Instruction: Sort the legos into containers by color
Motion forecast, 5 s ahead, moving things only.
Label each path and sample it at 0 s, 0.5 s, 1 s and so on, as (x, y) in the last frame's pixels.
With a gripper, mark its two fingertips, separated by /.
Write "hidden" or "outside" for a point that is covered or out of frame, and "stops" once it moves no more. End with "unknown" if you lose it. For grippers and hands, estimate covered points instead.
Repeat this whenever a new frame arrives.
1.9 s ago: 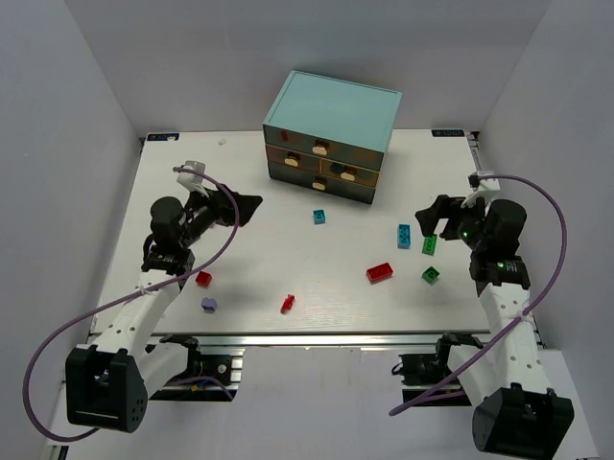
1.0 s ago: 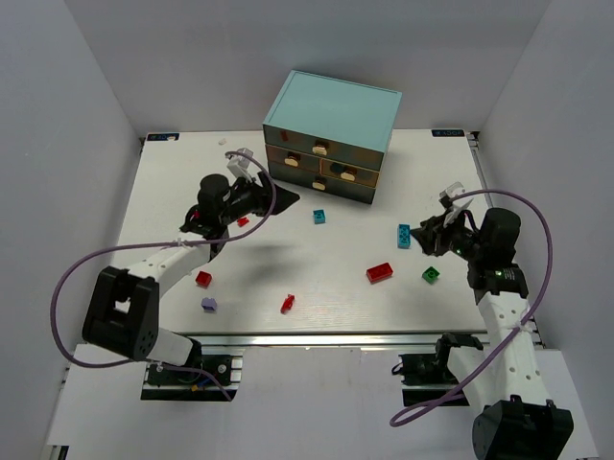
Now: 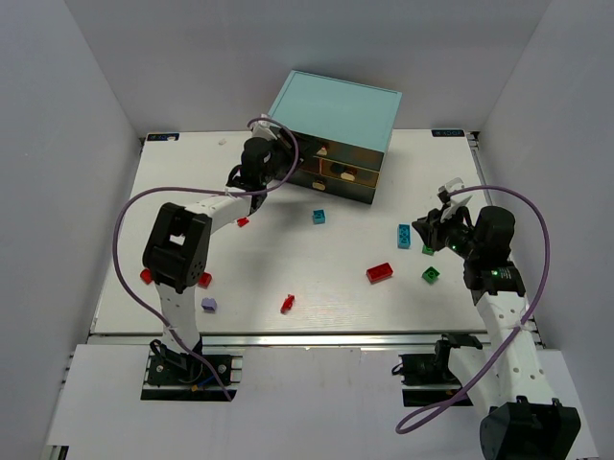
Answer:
transparent drawer with gold handle: (323, 146) (323, 146) (321, 150) (319, 158) stops
long red lego brick: (379, 273) (379, 273) (379, 273) (379, 273) (379, 273) (379, 273) (379, 273) (377, 267) (373, 256) (360, 202) (346, 137)
robot's left gripper: (310, 154)/(320, 145) (317, 152)/(322, 145) (316, 155)/(320, 150) (309, 170)/(313, 165) (303, 173)/(313, 162) (274, 175)/(276, 174) (247, 210)/(270, 216) (238, 206)/(264, 214) (238, 208)/(264, 215) (253, 206)/(275, 219) (257, 209)/(279, 223)
robot's right gripper: (413, 222)/(417, 220) (413, 221)/(417, 219) (413, 222)/(416, 220) (412, 222)/(417, 219) (392, 246)/(410, 222) (383, 277)/(384, 261) (383, 289)/(379, 261) (378, 289)/(373, 266) (378, 280)/(375, 269) (345, 170)/(349, 157) (341, 143)/(348, 132)

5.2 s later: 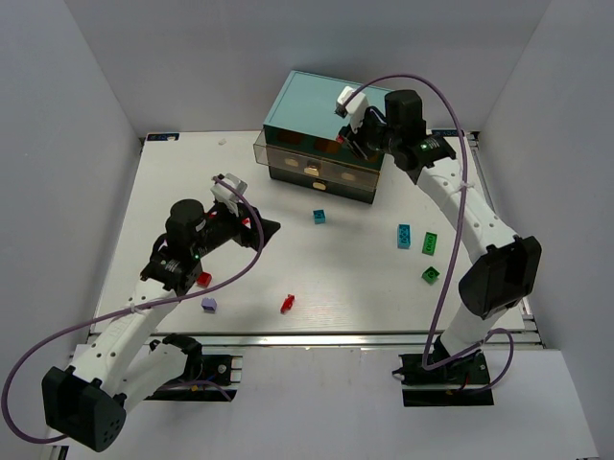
long red lego brick: (348, 139) (346, 167) stops
thin red lego piece: (288, 304) (288, 304) (288, 304) (288, 304) hidden hidden hidden hidden hidden hidden (298, 167)
robot's left gripper: (258, 209)/(279, 224) (263, 211)/(283, 227) (284, 231)/(291, 236) (280, 278)/(300, 286) (280, 299)/(292, 305) (303, 267)/(309, 270) (340, 132)/(346, 134) (321, 131)/(327, 133) (304, 129)/(324, 134) (287, 162)/(287, 162) (221, 190)/(230, 188)
robot's right gripper: (343, 144)/(350, 133) (341, 150)/(355, 130) (350, 238)/(355, 211) (359, 278)/(365, 246) (362, 273)/(370, 241) (371, 251)/(371, 250) (379, 241)/(379, 241) (378, 241)/(378, 241) (380, 240)/(380, 240) (379, 245)/(382, 238) (378, 246)/(382, 239)

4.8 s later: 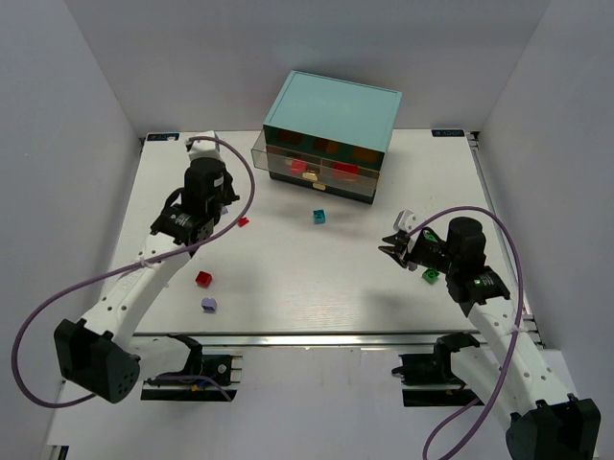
wide red lego brick: hidden hidden (203, 218) (206, 217) (205, 205) (240, 149) (273, 133) (284, 148) (284, 158) stops
robot's left gripper: (225, 182)/(227, 182) (202, 222)/(218, 210) (199, 225)/(213, 206) (203, 223)/(210, 210) (205, 214)/(211, 206) (236, 153)/(243, 148) (278, 136)/(286, 132) (280, 137)/(293, 131) (271, 135)/(271, 135) (195, 215)/(210, 212) (159, 230)/(177, 222)
robot's right gripper: (378, 246)/(382, 239) (378, 247)/(383, 238) (378, 247)/(383, 238) (379, 247)/(383, 238) (379, 246)/(384, 238) (379, 246)/(384, 238) (380, 246)/(385, 238) (380, 246)/(385, 238) (373, 254)/(375, 247) (296, 257)/(296, 236) (264, 255)/(252, 231)

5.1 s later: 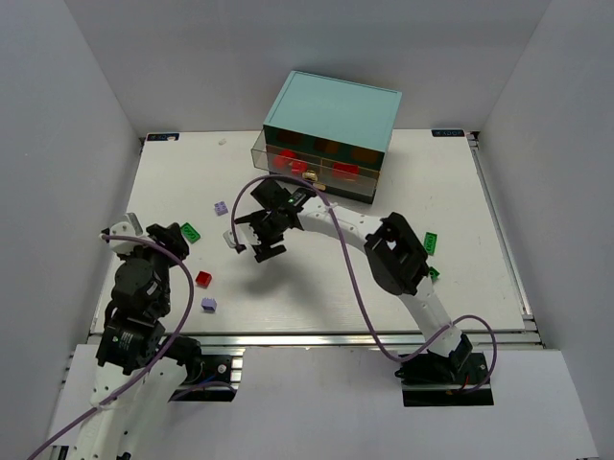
tiny red lego piece: hidden hidden hidden hidden hidden hidden hidden (262, 196) (288, 169) (322, 145) (305, 156)
robot's left gripper: (157, 230)/(175, 222) (155, 231)/(173, 223) (153, 231)/(172, 223) (153, 231)/(171, 223) (153, 231)/(171, 223) (153, 231)/(171, 223) (151, 232)/(170, 224) (151, 232)/(169, 224) (153, 232)/(172, 224) (159, 231)/(179, 222) (183, 232)/(203, 225)
robot's right gripper: (263, 256)/(250, 234) (246, 231)/(241, 215) (243, 226)/(239, 213) (240, 228)/(236, 215) (240, 226)/(236, 217) (241, 225)/(238, 220) (252, 235)/(250, 230) (252, 217)/(251, 212) (290, 166)/(290, 161) (323, 144)/(326, 137) (335, 157)/(340, 144)

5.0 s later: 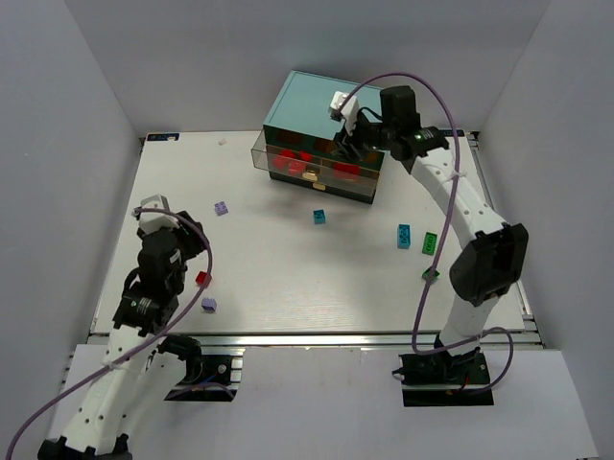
square red lego brick: (203, 279) (203, 279) (203, 279) (203, 279) (208, 268) (232, 198) (273, 136) (293, 138) (319, 145) stops
robot's left gripper: (176, 231)/(199, 223) (203, 261)/(220, 250) (199, 281)/(215, 263) (194, 289)/(208, 271) (198, 281)/(204, 272) (228, 192)/(236, 185) (270, 133)/(279, 127) (279, 134)/(293, 125) (247, 156)/(247, 156) (181, 249)/(205, 228) (170, 264)/(179, 240)
robot's right gripper: (331, 152)/(336, 138) (349, 237)/(360, 207) (364, 229)/(364, 229) (364, 229)/(368, 222) (364, 229)/(368, 223) (368, 225)/(372, 219) (371, 225)/(376, 219) (373, 225)/(379, 216) (372, 226)/(374, 224) stops

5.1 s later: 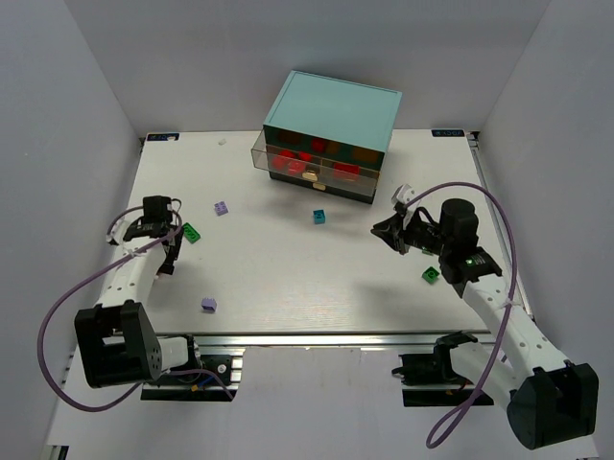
rounded red lego brick: hidden (152, 272) (154, 269) (161, 256) (207, 169) (275, 138) (293, 133) (303, 147) (302, 147) (298, 145) (297, 144)
robot's left gripper: (167, 266)/(174, 242) (151, 279)/(150, 259) (148, 279)/(146, 262) (157, 259)/(157, 249) (207, 164)/(212, 159) (275, 133)/(282, 131) (288, 130)/(296, 124) (283, 135)/(300, 125) (244, 156)/(245, 156) (219, 201)/(244, 203) (202, 198)/(230, 198)
robot's right gripper: (371, 229)/(373, 226) (375, 227)/(377, 225) (378, 227)/(380, 224) (379, 226)/(381, 224) (378, 226)/(380, 223) (378, 225)/(380, 223) (379, 224)/(380, 222) (374, 233)/(381, 220) (371, 234)/(371, 234) (336, 210)/(336, 209) (336, 185)/(337, 184)

